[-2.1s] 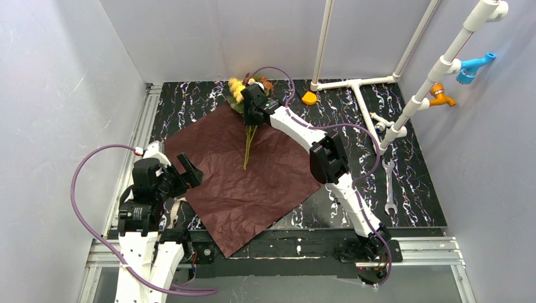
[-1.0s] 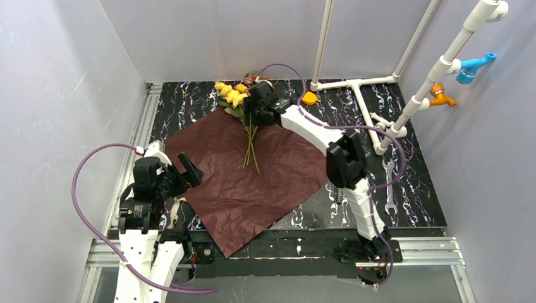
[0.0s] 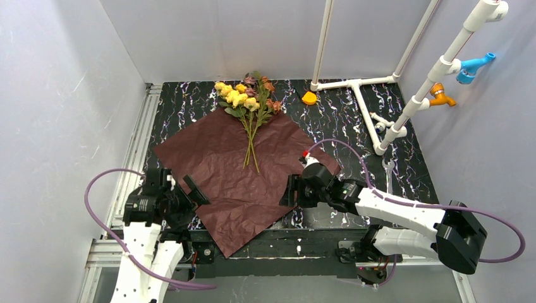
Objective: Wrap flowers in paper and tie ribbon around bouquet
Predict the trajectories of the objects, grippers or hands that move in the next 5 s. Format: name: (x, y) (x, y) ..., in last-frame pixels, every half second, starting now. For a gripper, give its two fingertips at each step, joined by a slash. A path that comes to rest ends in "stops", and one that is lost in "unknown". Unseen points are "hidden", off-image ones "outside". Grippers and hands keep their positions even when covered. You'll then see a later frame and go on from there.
left gripper: (187, 177)/(208, 201) (193, 179)/(213, 200) (200, 185)/(214, 202) (201, 189)/(213, 203) (201, 193)/(212, 205) (201, 196)/(212, 206) (202, 197)/(213, 207) (205, 202)/(213, 211) (206, 208)/(211, 216) (208, 206)/(213, 213) (208, 203)/(213, 209)
right gripper: (289, 177)/(281, 204) (292, 177)/(285, 203) (291, 177)/(285, 203) (291, 177)/(286, 203) (292, 177)/(288, 203) (292, 177)/(289, 204) (292, 178)/(289, 204) (288, 181)/(287, 205) (282, 185)/(279, 202) (280, 182)/(275, 198) (279, 181)/(278, 200)

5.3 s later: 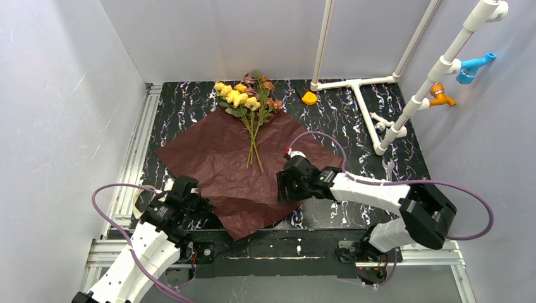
maroon and red wrapping paper: (246, 167) (247, 161) (248, 157) stops
cream ribbon: (223, 213) (223, 213) (223, 213) (231, 213) (240, 213) stops
left gripper: (209, 202)/(213, 208) (213, 188)/(216, 195) (216, 180)/(219, 188) (221, 170)/(215, 183) (218, 146)/(216, 167) (216, 147)/(221, 165) (228, 175)/(220, 182) (233, 184)/(221, 187) stops
right gripper: (278, 181)/(281, 201) (280, 183)/(285, 205) (272, 186)/(282, 207) (270, 182)/(279, 199) (269, 175)/(279, 191) (263, 170)/(272, 189) (255, 164)/(264, 187) (249, 159)/(258, 184) (250, 165)/(258, 188) (257, 180)/(263, 198) (255, 179)/(262, 198)

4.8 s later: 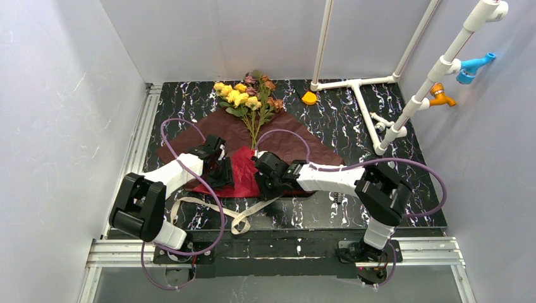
cream ribbon: (240, 213) (240, 213) (240, 213) (243, 214) (238, 214) (226, 213) stops
left gripper: (233, 184)/(221, 187) (232, 185)/(220, 188) (230, 187)/(217, 190) (230, 181)/(214, 184) (242, 175)/(227, 177) (267, 173)/(255, 171) (274, 174)/(262, 172) (278, 176)/(266, 174) (281, 179)/(269, 176) stops
right gripper: (257, 182)/(264, 199) (252, 174)/(258, 195) (273, 178)/(278, 197) (288, 178)/(293, 196) (298, 180)/(304, 200) (306, 195)/(317, 213) (308, 197)/(318, 212) (310, 197)/(318, 208) (312, 196)/(317, 205) (312, 193)/(317, 201) (312, 190)/(317, 197)

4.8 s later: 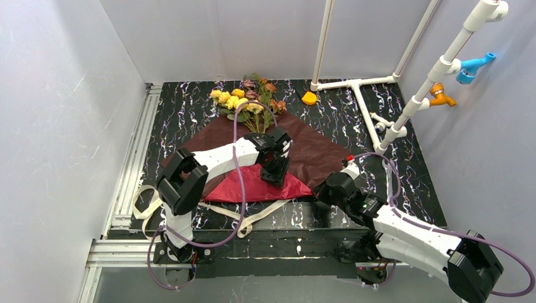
maroon and red wrapping paper: (255, 160) (254, 160) (252, 160) (249, 160) (247, 159) (242, 159) (233, 159) stops
cream ribbon: (224, 213) (224, 213) (224, 213) (225, 213) (237, 213) (244, 213) (244, 213) (244, 213) (244, 213) (239, 213) (233, 213)
left gripper: (281, 186)/(270, 182) (284, 174)/(273, 172) (286, 166)/(276, 165) (286, 166)/(276, 165) (258, 170)/(246, 170) (240, 179)/(227, 181) (240, 183)/(225, 187) (226, 164)/(211, 174) (234, 159)/(221, 169) (235, 158)/(223, 167) (234, 158)/(225, 165)
right gripper: (312, 192)/(317, 199) (311, 187)/(316, 194) (309, 182)/(314, 190) (307, 178)/(312, 186) (298, 170)/(303, 177) (284, 165)/(290, 172) (262, 167)/(268, 173) (254, 178)/(259, 183) (251, 179)/(256, 184) (262, 164)/(266, 173) (274, 147)/(276, 161)

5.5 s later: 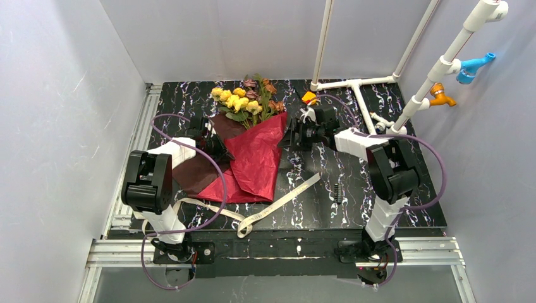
yellow and orange flower bunch: (250, 109) (250, 109) (249, 109) (250, 109) (256, 110) (262, 110) (268, 110) stops
maroon and red wrapping paper: (232, 160) (232, 160) (231, 159) (231, 159) (237, 160) (244, 160) (250, 161) (255, 161) stops
left gripper: (234, 158)/(226, 163) (233, 160)/(226, 165) (233, 159)/(226, 164) (235, 158)/(229, 163) (244, 157)/(237, 162) (249, 158)/(242, 163) (255, 158)/(248, 163) (259, 159)/(251, 164) stops
right gripper: (286, 130)/(287, 149) (270, 143)/(284, 151) (263, 144)/(278, 151) (261, 146)/(276, 151) (271, 148)/(286, 154) (286, 139)/(297, 147) (300, 131)/(308, 141) (309, 125)/(315, 135) (308, 125)/(314, 132) (307, 125)/(313, 129) (303, 122)/(312, 128)

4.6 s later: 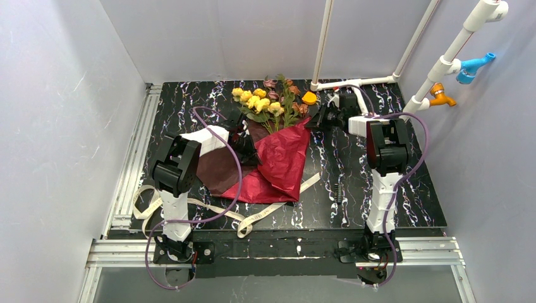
maroon and red wrapping paper: (255, 161) (255, 161) (255, 161) (255, 161) (255, 161) (255, 161) (255, 161) (255, 161) (259, 160) (264, 159) (270, 159)
cream ribbon: (224, 213) (224, 213) (224, 213) (238, 213) (235, 213) (229, 213) (229, 213) (229, 213) (233, 213) (237, 213) (242, 213)
left gripper: (260, 161)/(252, 165) (259, 160)/(252, 165) (258, 159)/(251, 164) (252, 151)/(234, 159) (230, 168)/(212, 182) (219, 181)/(204, 197) (218, 182)/(208, 195) (217, 185)/(210, 194) (224, 180)/(218, 187) (234, 173)/(229, 179) (245, 165)/(239, 170)
right gripper: (307, 125)/(313, 129) (301, 129)/(311, 136) (290, 174)/(305, 185) (284, 186)/(299, 193) (275, 184)/(289, 187) (266, 175)/(281, 177) (260, 177)/(274, 177) (254, 180)/(268, 179) stops

